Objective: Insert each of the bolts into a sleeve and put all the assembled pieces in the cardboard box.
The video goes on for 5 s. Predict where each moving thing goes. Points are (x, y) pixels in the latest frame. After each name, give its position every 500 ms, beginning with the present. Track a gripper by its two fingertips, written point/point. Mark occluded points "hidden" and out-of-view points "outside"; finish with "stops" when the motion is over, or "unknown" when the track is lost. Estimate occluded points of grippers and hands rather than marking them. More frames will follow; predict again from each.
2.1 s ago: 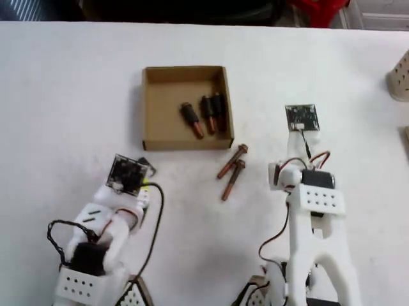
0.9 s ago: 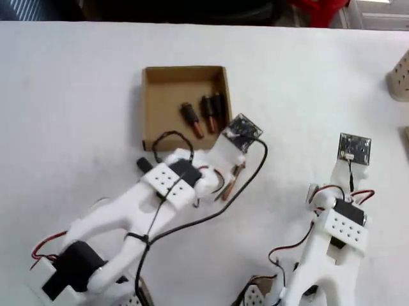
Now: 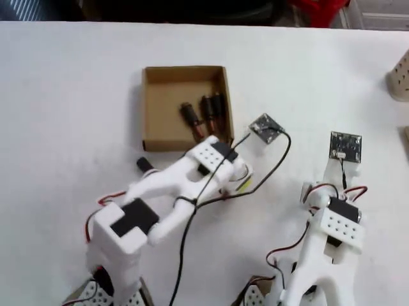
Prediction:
copper bolt: (233, 180) (233, 180) (235, 177) (221, 189) hidden (131, 159) (129, 159) (129, 159) (132, 149) (144, 129) (176, 123)
black sleeve: hidden hidden hidden hidden hidden hidden (194, 164) (192, 154) (192, 150) (197, 148) (198, 147)
left gripper: (231, 167)/(246, 178) (233, 166)/(247, 177) (236, 166)/(243, 171) (224, 174)/(231, 179) (194, 158)/(202, 162) (140, 156)/(148, 158) (126, 155)/(135, 157) (126, 155)/(134, 156) (128, 143)/(137, 144) (138, 121)/(149, 124) (170, 114)/(182, 118)
right gripper: (312, 189)/(323, 191) (312, 189)/(323, 191) (312, 189)/(323, 191) (311, 190)/(323, 192) (282, 177)/(294, 176) (235, 167)/(246, 163) (196, 166)/(207, 161) (185, 154)/(199, 148) (184, 149)/(199, 144) (189, 147)/(204, 141) (190, 146)/(205, 140)

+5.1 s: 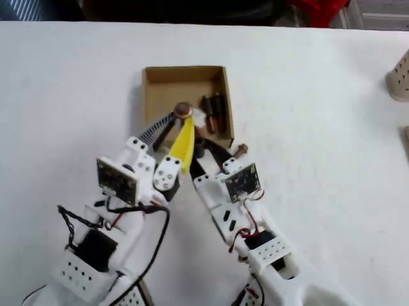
copper bolt: (183, 122) (184, 121) (189, 113) (192, 118) (194, 121) (194, 118) (194, 115) (195, 117) (196, 120) (197, 124) (197, 128)
left gripper: (177, 113)/(190, 117) (178, 112)/(192, 116) (183, 104)/(197, 107) (186, 109)/(199, 112) (188, 113)/(201, 115) (188, 110)/(201, 112) (187, 106)/(200, 109) (189, 109)/(201, 111) (190, 112)/(202, 115) (191, 116)/(203, 118) (192, 120)/(204, 122)

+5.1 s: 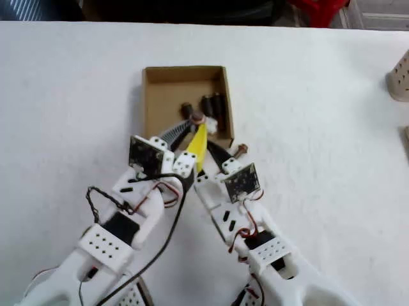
copper bolt: (197, 129) (197, 150) (200, 151) (203, 153) (205, 154) (222, 146) (229, 133) (220, 111) (213, 109) (206, 112) (204, 112)
black sleeve: hidden (196, 152) (199, 153) (202, 154) (204, 154) (222, 144) (232, 138) hidden hidden hidden (203, 106)
bolt in black sleeve: (208, 114) (208, 114) (208, 114) (208, 114) (208, 114) (208, 114) (208, 114) (208, 114) (204, 116) (198, 119) (197, 119)
left gripper: (192, 120)/(204, 123) (189, 133)/(230, 154) (164, 140)/(194, 153) (139, 147)/(158, 152) (114, 154)/(122, 151) (121, 176)/(129, 176) (124, 190)/(133, 192) (122, 193)/(130, 195) (118, 193)/(126, 195) (114, 193)/(122, 194) (104, 182)/(113, 183)
right gripper: (190, 147)/(205, 141) (190, 148)/(205, 142) (193, 150)/(207, 145) (195, 152)/(210, 147) (198, 154)/(212, 149) (215, 144)/(229, 140) (222, 129)/(235, 126) (212, 106)/(225, 103) (205, 104)/(218, 100) (198, 107)/(212, 102) (195, 106)/(212, 100)

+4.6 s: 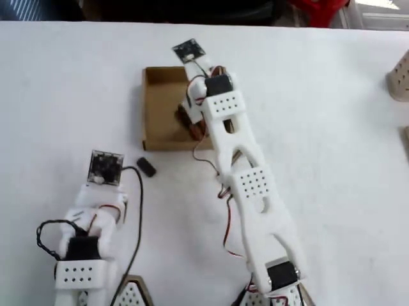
left gripper: (113, 193)/(121, 194) (102, 179)/(111, 180) (92, 175)/(101, 175) (90, 175)/(99, 175) (90, 175)/(99, 175) (90, 175)/(99, 175) (90, 175)/(99, 175) (92, 176)/(101, 176) (114, 177)/(122, 178) (155, 171)/(163, 176) (194, 168)/(206, 179)
right gripper: (196, 108)/(210, 103) (195, 105)/(212, 99) (172, 124)/(186, 114) (151, 172)/(164, 159) (142, 173)/(156, 159) (141, 170)/(152, 159) (147, 169)/(156, 161) (174, 168)/(183, 160) (243, 169)/(255, 165) (293, 177)/(305, 178) (303, 184)/(314, 186)

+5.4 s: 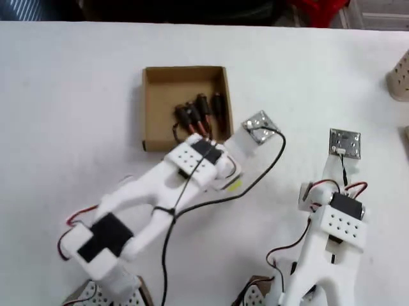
copper bolt: hidden (232, 161) (232, 161) hidden hidden hidden (149, 138) (149, 138) (149, 138) (148, 135) (145, 115)
black sleeve: hidden hidden hidden hidden hidden hidden (226, 169) (204, 150) (199, 138) (196, 140) (187, 157)
left gripper: (225, 166)/(240, 182) (233, 153)/(249, 163) (234, 152)/(242, 157) (227, 147)/(235, 153) (206, 147)/(214, 153) (174, 144)/(183, 148) (144, 133)/(153, 135) (144, 133)/(153, 135) (144, 133)/(153, 135) (144, 129)/(153, 132) (140, 108)/(151, 110)
right gripper: (311, 190)/(322, 192) (310, 190)/(321, 192) (310, 190)/(321, 192) (307, 189)/(319, 191) (297, 185)/(309, 187) (267, 176)/(279, 176) (219, 170)/(233, 165) (196, 148)/(212, 141) (191, 135)/(207, 129) (187, 138)/(203, 134) (180, 156)/(194, 150)

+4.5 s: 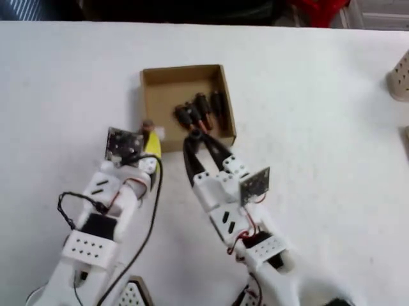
copper bolt: (148, 135) (145, 115) (170, 113) (177, 126) (163, 130) (179, 128) (184, 129) stops
black sleeve: (196, 140) (187, 157) (184, 160) hidden (183, 157) hidden hidden hidden hidden hidden hidden
left gripper: (144, 129)/(153, 132) (140, 108)/(151, 110) (165, 107)/(177, 109) (171, 120)/(183, 123) (157, 124)/(171, 126) (174, 122)/(186, 125) (179, 123)/(191, 125) stops
right gripper: (187, 138)/(203, 134) (180, 156)/(194, 150) (176, 159)/(190, 153) (176, 159)/(191, 153) stops

